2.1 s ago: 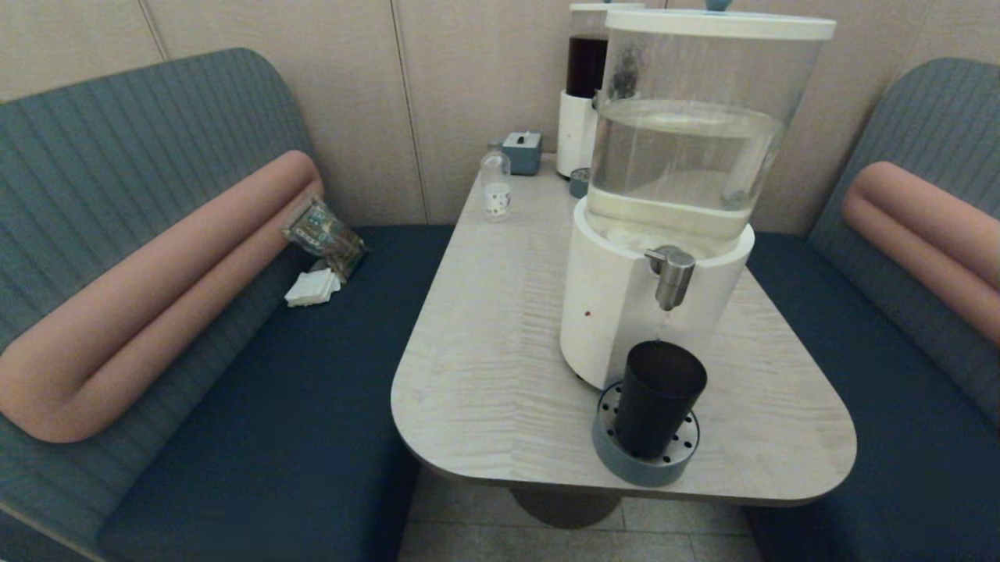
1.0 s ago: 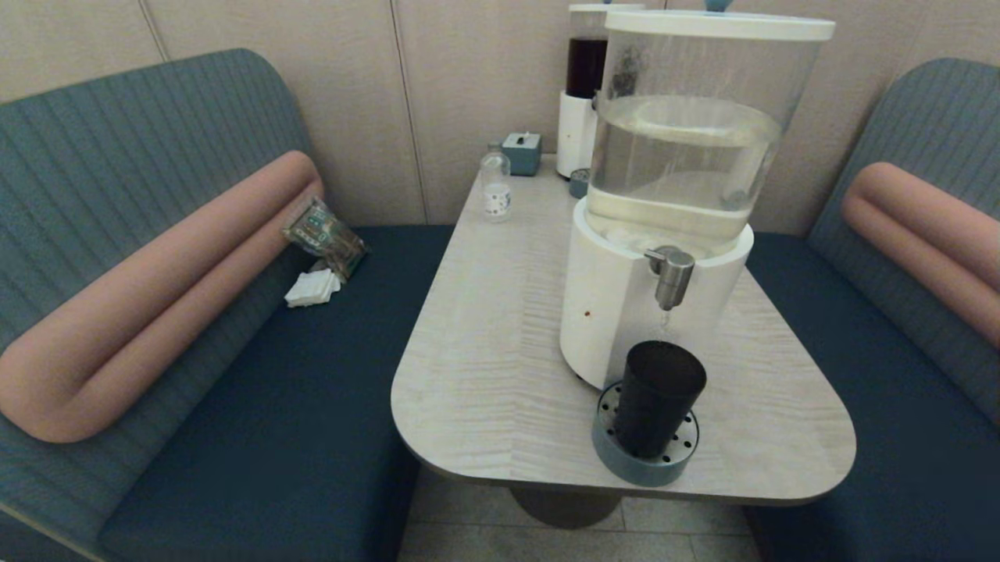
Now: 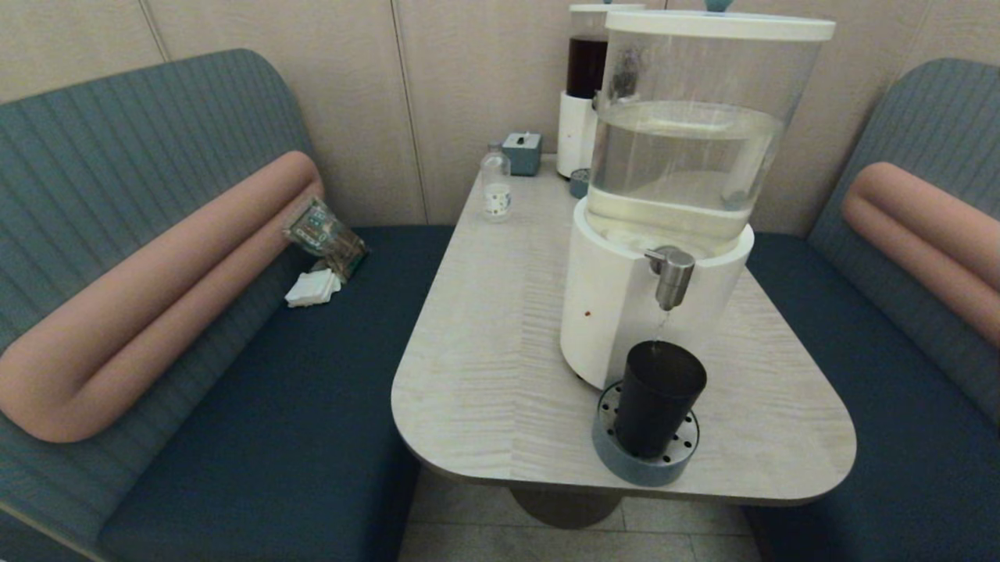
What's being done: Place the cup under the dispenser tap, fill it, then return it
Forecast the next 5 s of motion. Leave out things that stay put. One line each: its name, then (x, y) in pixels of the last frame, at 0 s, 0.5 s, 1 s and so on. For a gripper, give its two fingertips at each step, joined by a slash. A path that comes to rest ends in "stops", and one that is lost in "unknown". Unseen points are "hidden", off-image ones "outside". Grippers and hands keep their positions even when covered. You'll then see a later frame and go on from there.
robot's left gripper: outside outside outside outside (27, 116)/(28, 116) (397, 161)/(398, 161) (505, 221)/(506, 221) (541, 295)/(542, 296) (568, 286)/(568, 288) (619, 238)/(620, 240) (638, 250)/(639, 252)

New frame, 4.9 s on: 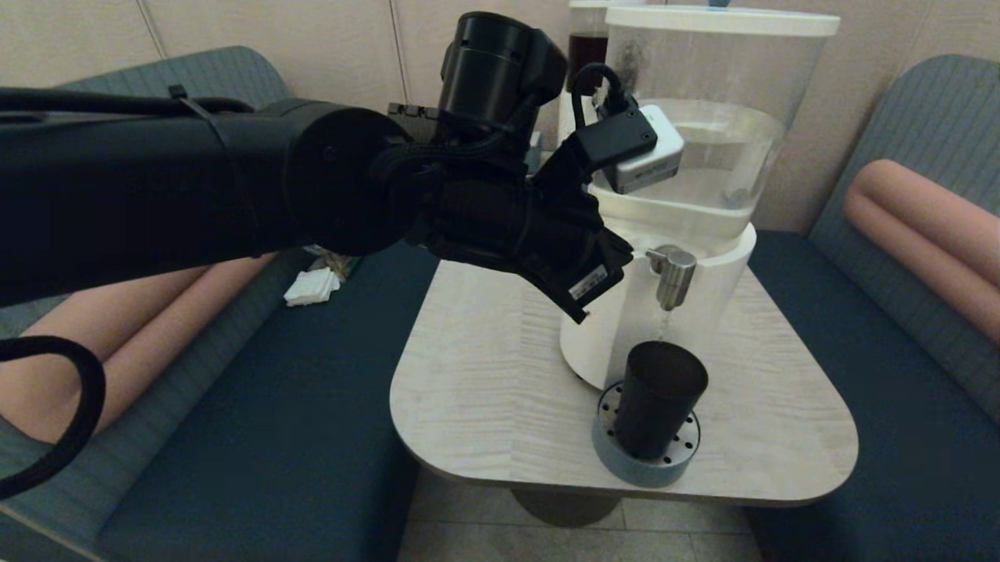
robot's left gripper: (631, 248)/(632, 249) (649, 256)/(650, 257) (655, 247)/(656, 249) (658, 246)/(658, 248) (662, 248)/(663, 250) (675, 244)/(676, 245) (700, 253)/(701, 254) (702, 250)/(703, 252) (632, 211)/(633, 212) (525, 228)/(526, 229) (478, 327)/(479, 328)

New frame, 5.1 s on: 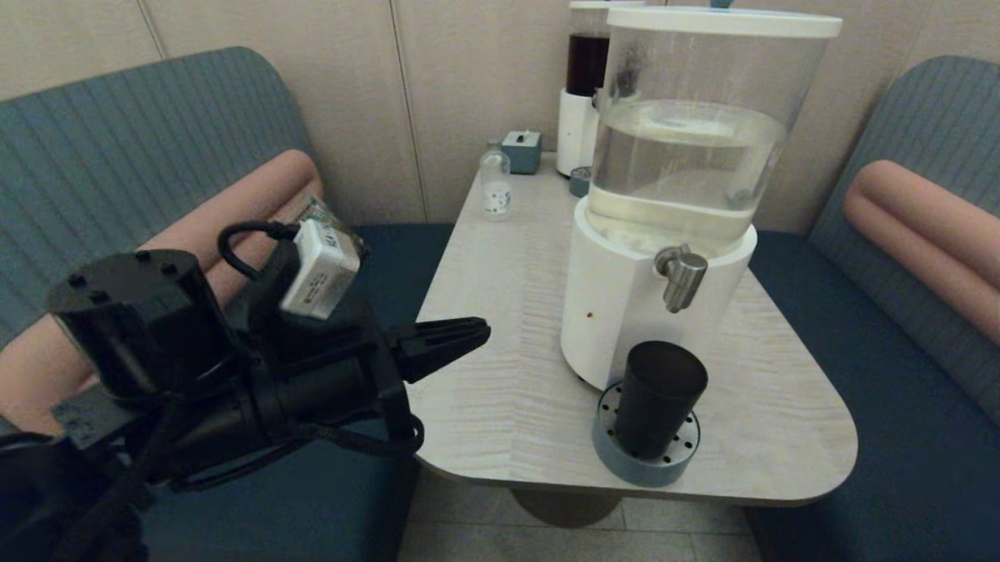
black plastic cup: (658, 400) (658, 400) (658, 400) (658, 400) (658, 400) (656, 396) (654, 391) (650, 391) (645, 394) (550, 345) (489, 296)
robot's left gripper: (483, 322)/(486, 326) (509, 315)/(537, 364) (564, 347)/(599, 415) (609, 370)/(649, 445) (619, 370)/(661, 444) (633, 366)/(678, 439) (646, 364)/(693, 436) (657, 370)/(687, 412) (649, 373)/(681, 416) (564, 340)/(592, 375) (473, 258)/(500, 278)

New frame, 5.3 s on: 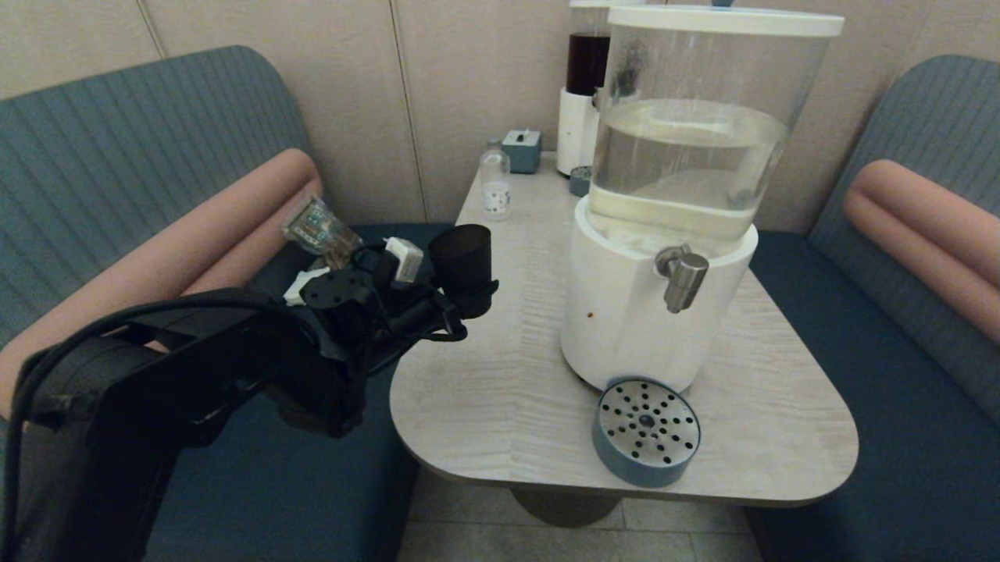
black plastic cup: (462, 270) (461, 294) (462, 300) stops
robot's left gripper: (468, 260)/(494, 278) (466, 285)/(489, 301) (465, 296)/(488, 311) (460, 295)/(493, 317) (453, 308)/(490, 334) (437, 328)/(478, 357) (412, 351)/(455, 387) (379, 333)/(396, 350) (235, 262)/(237, 263) outside outside

